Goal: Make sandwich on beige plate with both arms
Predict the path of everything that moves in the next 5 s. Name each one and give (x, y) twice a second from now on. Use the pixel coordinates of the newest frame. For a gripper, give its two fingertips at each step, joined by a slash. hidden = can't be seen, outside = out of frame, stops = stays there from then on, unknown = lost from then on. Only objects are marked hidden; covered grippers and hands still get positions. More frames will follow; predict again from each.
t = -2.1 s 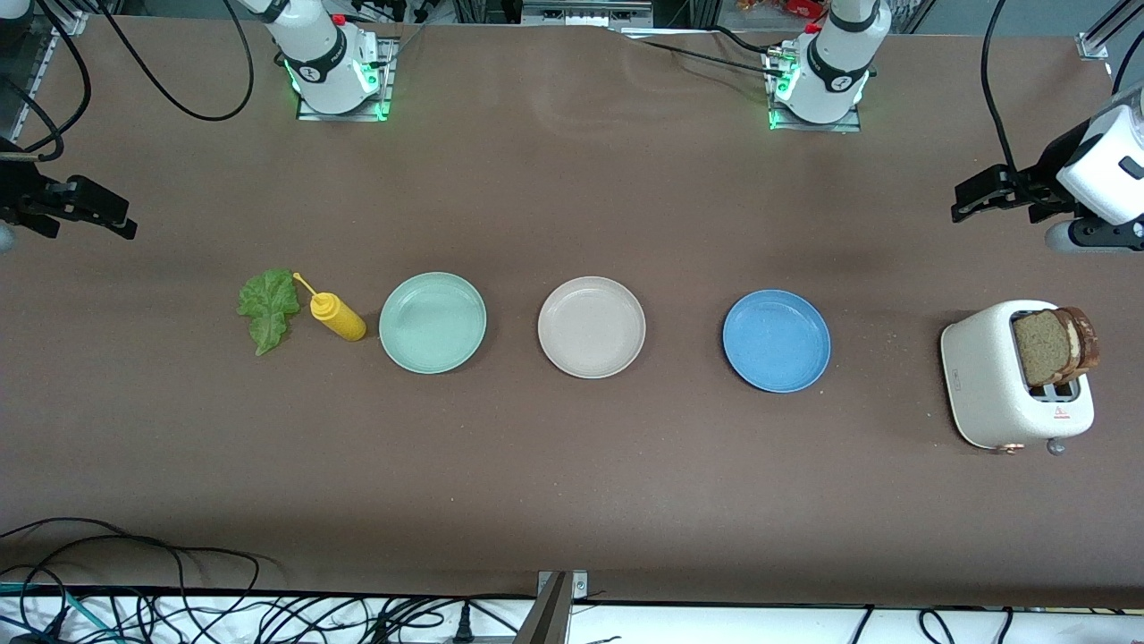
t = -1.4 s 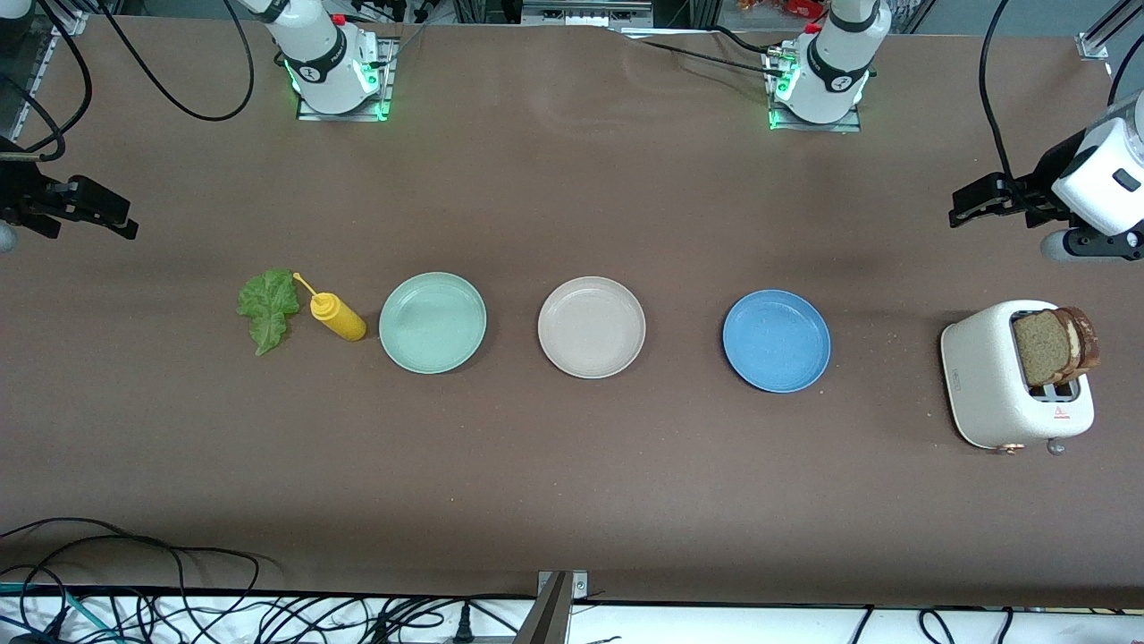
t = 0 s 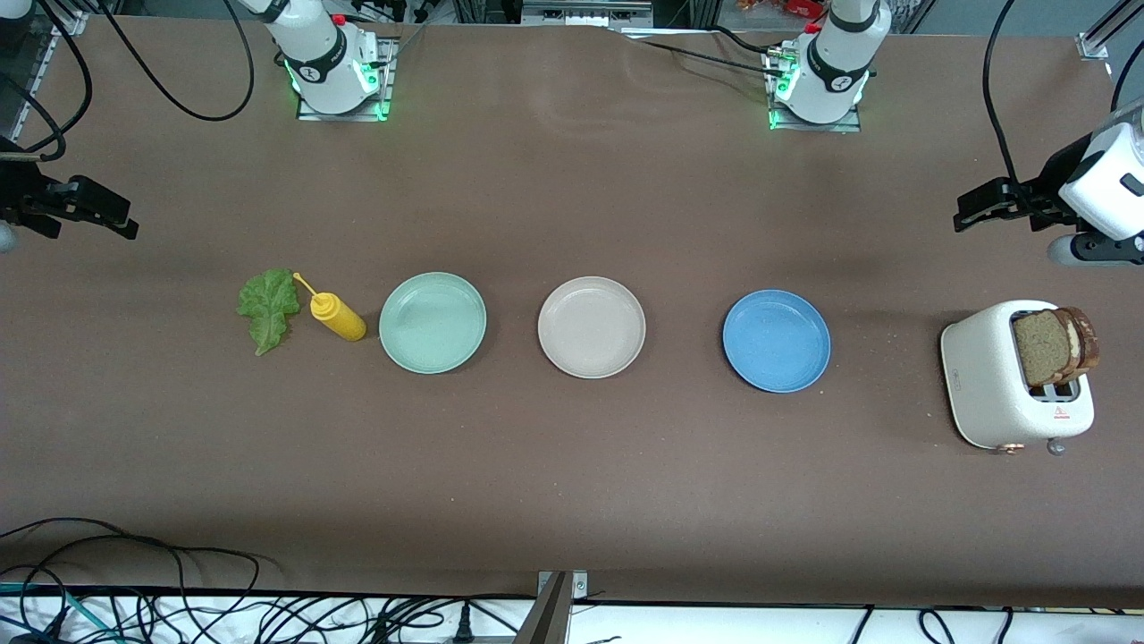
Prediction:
robot's right gripper: (59, 231)/(131, 232) (60, 231)/(132, 232) (61, 232)/(132, 232) (61, 232)/(133, 233) (71, 234)/(143, 233) (91, 236)/(164, 232) (89, 236)/(161, 233) stops

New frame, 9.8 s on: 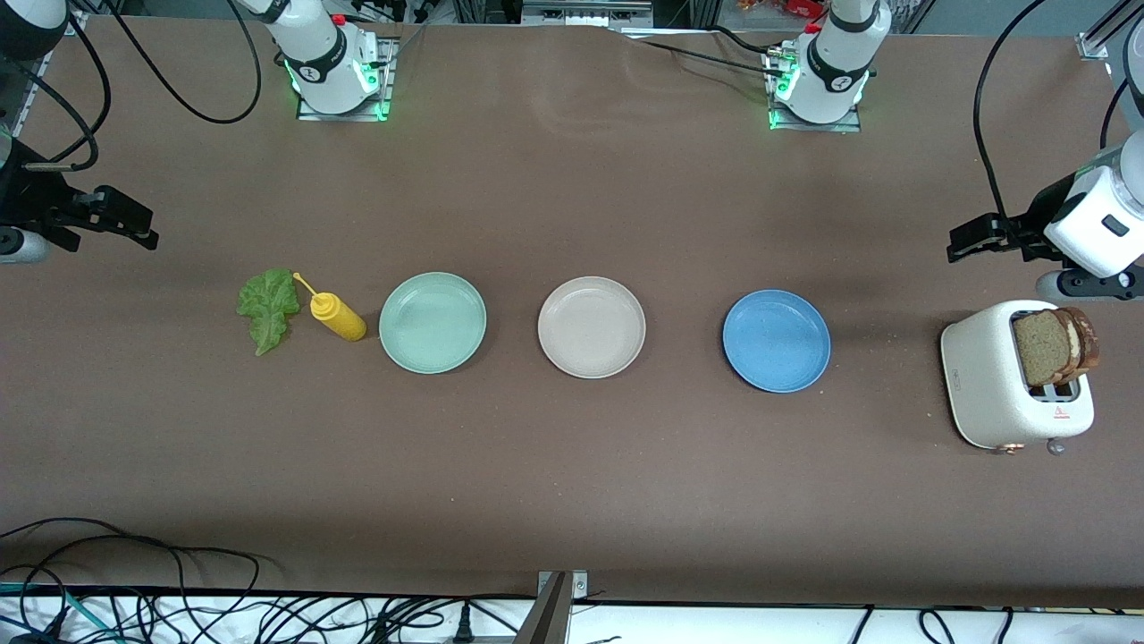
robot's left gripper: (952, 254)/(1020, 254) (955, 254)/(1024, 254) (958, 255)/(1028, 253) (958, 255)/(1028, 254) (958, 255)/(1028, 254) (958, 255)/(1028, 254) (987, 268)/(1058, 265) (1033, 313)/(1100, 313) (1026, 338)/(1088, 341) (1022, 345)/(1082, 347) (1020, 349)/(1080, 352)

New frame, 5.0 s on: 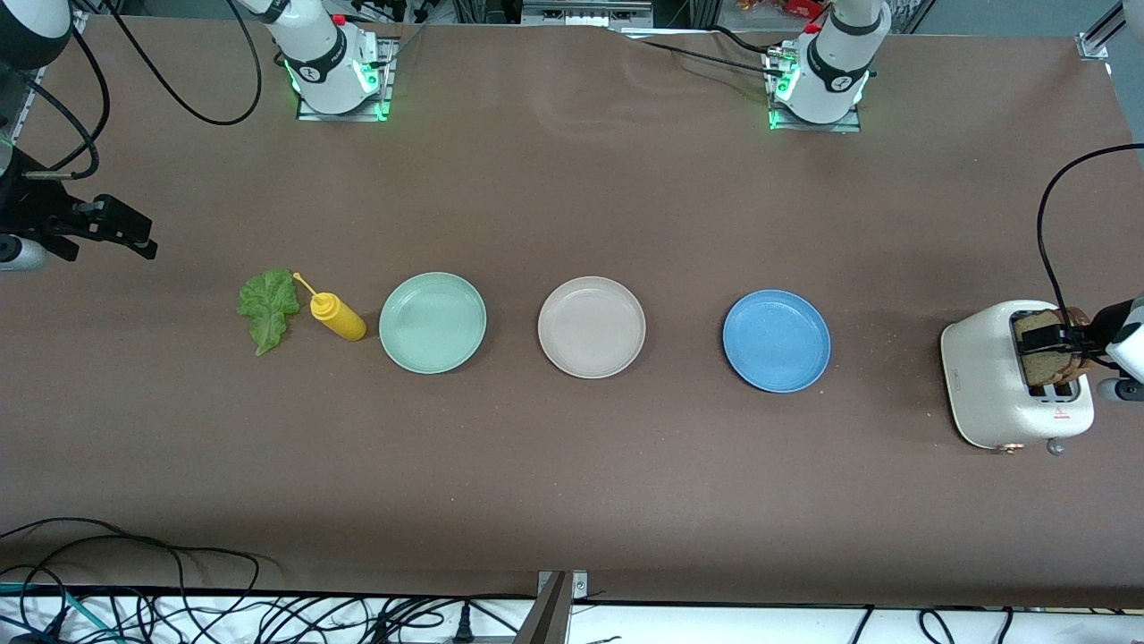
brown bread slice: (1040, 349) (1040, 349) (1040, 349) (1040, 349) (1037, 349) (1038, 349) (1075, 350) (976, 332) (804, 308) (687, 298) (616, 310)
robot's left gripper: (1021, 349)/(1080, 352) (1023, 351)/(1082, 353) (1029, 351)/(1087, 355) (1022, 355)/(1070, 359) (1031, 358)/(1044, 359) (1047, 356)/(1053, 357) (1096, 354)/(1103, 355) (999, 335)/(1004, 338) (811, 313)/(814, 316) (692, 308)/(695, 310) (623, 324)/(626, 324)

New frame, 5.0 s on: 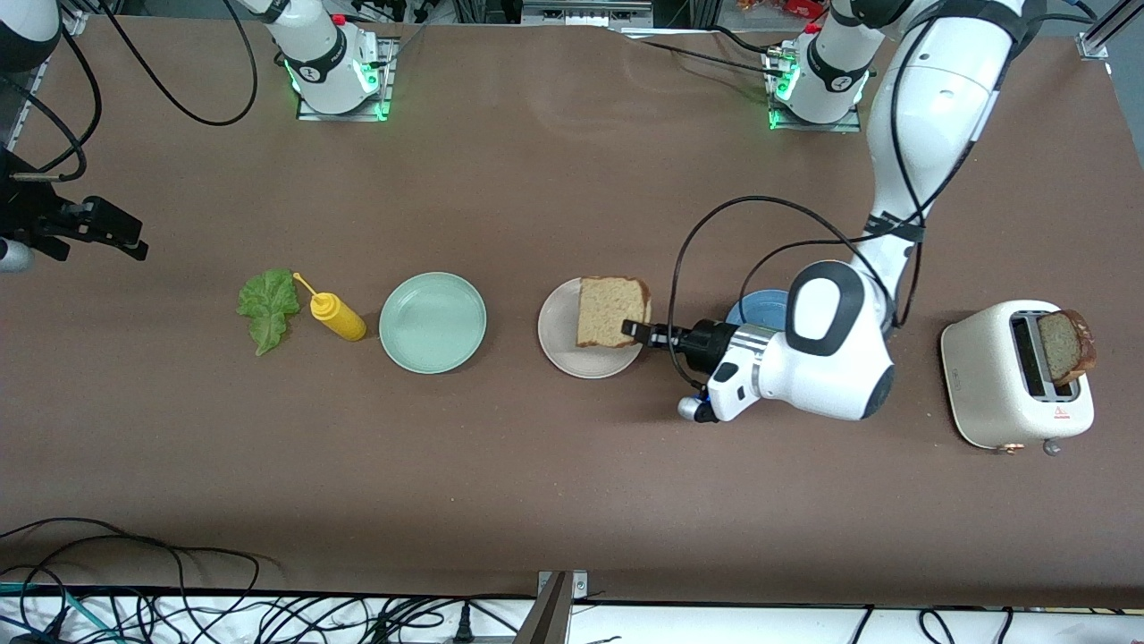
brown bread slice: (613, 311) (576, 329) (581, 334) (589, 332) (596, 331) stops
robot's left gripper: (620, 325)/(623, 326) (583, 339)/(586, 339) (591, 345)/(594, 345) (599, 342)/(604, 342) (594, 340)/(622, 340) (637, 364)/(669, 363) (678, 372)/(716, 378) (738, 383)/(782, 390) (811, 376)/(862, 384) (874, 364)/(931, 372) (906, 344)/(968, 351)
robot's right gripper: (68, 254)/(141, 254) (68, 254)/(140, 254) (68, 254)/(141, 254) (68, 254)/(140, 254) (68, 254)/(140, 254) (68, 254)/(140, 254) (68, 254)/(141, 254) (82, 270)/(153, 270) (143, 311)/(203, 312) (185, 322)/(236, 324) (217, 311)/(264, 313)

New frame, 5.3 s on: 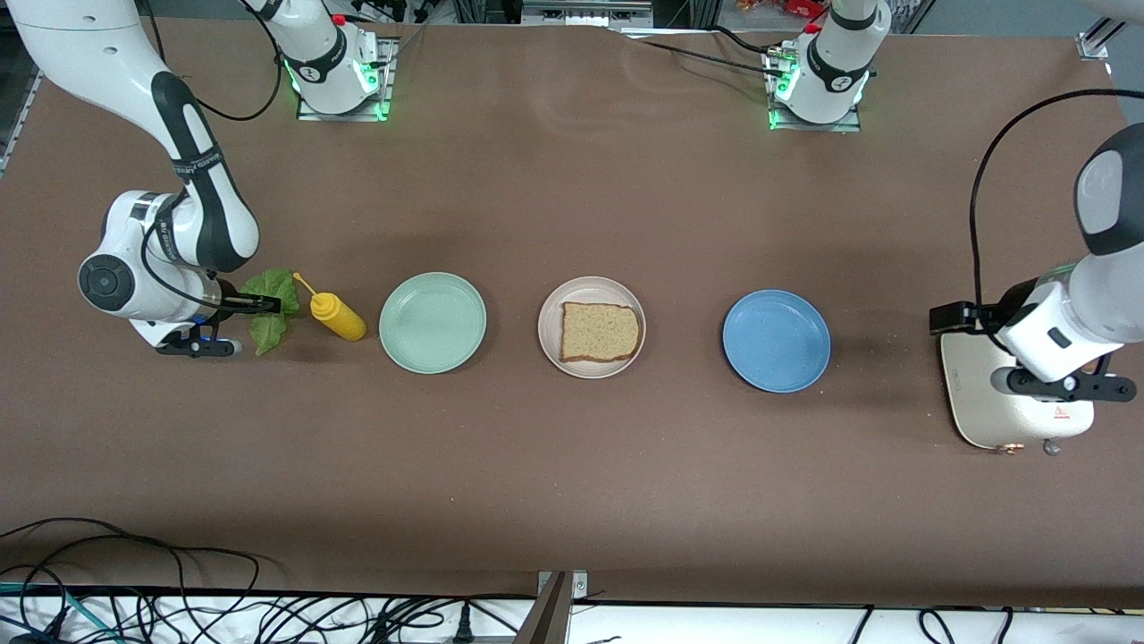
green lettuce leaf: (268, 308) (269, 305) (264, 308) (236, 315) (227, 307) (304, 290) (432, 293) (528, 310) (572, 317) (597, 321) (597, 338)
robot's left gripper: (934, 326)/(1001, 332) (951, 309)/(1021, 313) (934, 270)/(1005, 274) (924, 237)/(994, 240) (934, 231)/(1005, 233) (931, 208)/(1003, 211) (937, 209)/(1007, 212) (943, 211)/(1014, 212) stops
robot's right gripper: (226, 306)/(271, 308) (251, 308)/(269, 309) (257, 313)/(260, 313) (225, 323)/(228, 323) (204, 316)/(207, 316) (282, 294)/(286, 295) (429, 295)/(432, 297) (526, 316)/(528, 318) (578, 319)/(579, 321) (591, 312)/(596, 320) (578, 299)/(598, 334)

